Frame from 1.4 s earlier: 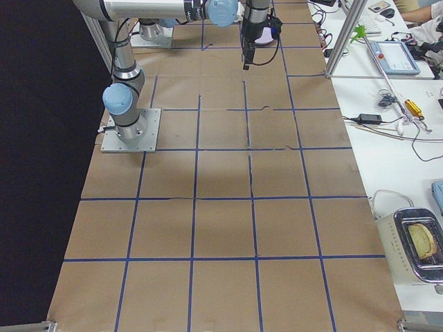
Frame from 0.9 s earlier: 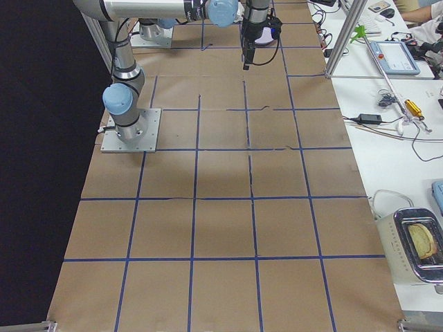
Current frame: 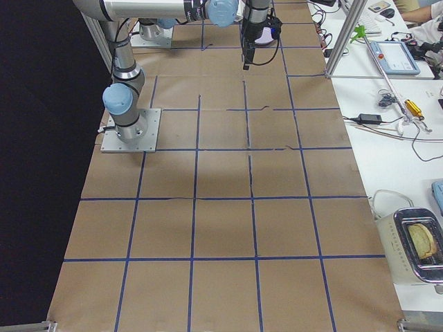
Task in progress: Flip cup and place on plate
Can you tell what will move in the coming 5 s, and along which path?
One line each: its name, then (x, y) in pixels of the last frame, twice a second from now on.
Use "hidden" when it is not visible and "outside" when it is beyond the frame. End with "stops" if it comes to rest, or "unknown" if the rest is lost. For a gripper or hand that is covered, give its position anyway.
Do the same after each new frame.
white cup: (240, 9) hidden hidden hidden (264, 32) stops

